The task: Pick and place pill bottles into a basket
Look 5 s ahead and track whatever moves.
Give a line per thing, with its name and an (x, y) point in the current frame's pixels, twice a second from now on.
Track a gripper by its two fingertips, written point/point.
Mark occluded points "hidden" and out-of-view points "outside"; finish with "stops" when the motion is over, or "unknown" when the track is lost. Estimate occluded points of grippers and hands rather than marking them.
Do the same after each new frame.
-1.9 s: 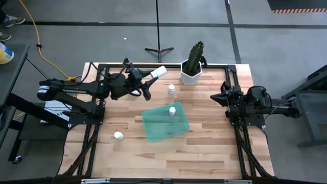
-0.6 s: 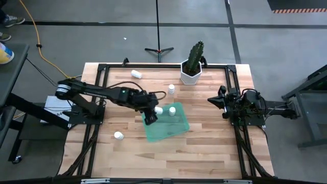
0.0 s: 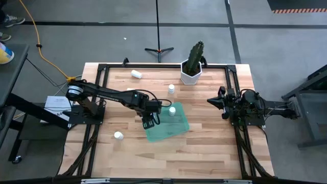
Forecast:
robot's left gripper: (148, 113)/(150, 119) (149, 115)/(150, 121) (149, 112)/(151, 118) (149, 115)/(150, 120) (146, 114)/(148, 120) (146, 114)/(148, 122) (147, 111)/(148, 118) (167, 101)/(170, 109) (170, 94)/(173, 101) (171, 82)/(175, 91) (171, 82)/(175, 93)

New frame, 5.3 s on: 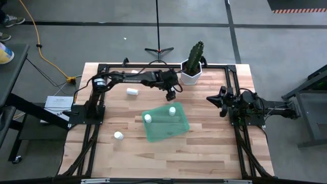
robot's left gripper: (171, 83)/(175, 93) (170, 82)/(174, 92) (170, 86)/(173, 94) (171, 86)/(174, 93) (171, 86)/(173, 92) (180, 85)/(182, 91) (182, 101)/(183, 109) (174, 112)/(175, 119) (168, 111)/(169, 118) (165, 116)/(168, 124) (182, 104)/(185, 113)

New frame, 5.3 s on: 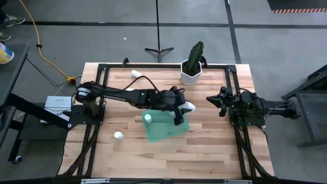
white pill bottle: (188, 106) (168, 117) (157, 123) hidden hidden hidden hidden hidden (153, 128) stops
robot's left gripper: (189, 102)/(191, 110) (169, 115)/(170, 122) (157, 122)/(159, 128) (154, 121)/(156, 128) (154, 122)/(156, 129) (155, 123)/(156, 130) (154, 123)/(156, 132) (155, 122)/(156, 131) (142, 125)/(143, 134) (120, 130)/(122, 139) (114, 128)/(117, 141)

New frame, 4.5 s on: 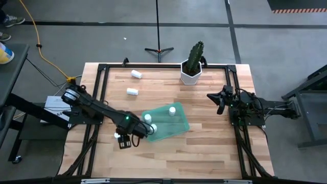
robot's left gripper: (120, 130)/(122, 139) (114, 128)/(117, 141) (116, 129)/(119, 142) (115, 130)/(118, 141) (117, 131)/(119, 139) (122, 130)/(124, 137) (142, 109)/(144, 117) (158, 107)/(159, 114) (159, 112)/(159, 119) (157, 110)/(157, 117) (157, 110)/(156, 116)

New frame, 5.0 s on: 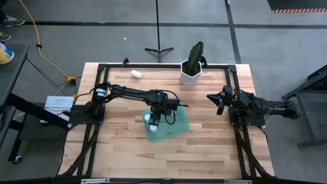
robot's left gripper: (157, 110)/(156, 116) (155, 111)/(153, 117) (155, 110)/(153, 118) (155, 109)/(153, 119) (157, 103)/(155, 113) (159, 89)/(160, 98) (155, 73)/(157, 81) (141, 84)/(142, 91) (136, 86)/(135, 93) (136, 85)/(134, 96) (135, 89)/(133, 98)

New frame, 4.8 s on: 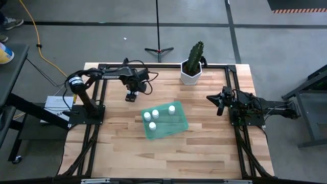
white pill bottle: (132, 91) (132, 91) (133, 91) (143, 88) (160, 95) (173, 103) (177, 108) (174, 114) (170, 117) (170, 118) (172, 121)
robot's left gripper: (135, 88)/(133, 97) (135, 90)/(133, 99) (135, 91)/(134, 97) (144, 87)/(144, 93) (161, 94)/(162, 100) (175, 103)/(177, 109) (181, 105)/(184, 112) (177, 111)/(179, 118) (172, 114)/(174, 120) (172, 114)/(174, 121) (172, 117)/(174, 124)

